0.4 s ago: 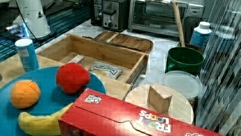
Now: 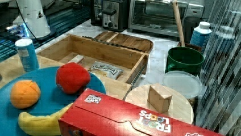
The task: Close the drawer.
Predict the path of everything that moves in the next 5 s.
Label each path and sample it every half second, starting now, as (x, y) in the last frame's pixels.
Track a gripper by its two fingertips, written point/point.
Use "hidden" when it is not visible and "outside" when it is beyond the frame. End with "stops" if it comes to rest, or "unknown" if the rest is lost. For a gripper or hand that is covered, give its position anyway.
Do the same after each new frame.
wooden drawer with black handle: (97, 62) (97, 62) (97, 62) (97, 62) (97, 62) (96, 62) (96, 62) (94, 63) (90, 67) (85, 71) (79, 76)
robot gripper: outside outside outside outside outside outside outside (111, 46)/(113, 45) (108, 50)/(110, 49) (105, 54)/(107, 53) (99, 60)/(101, 58)

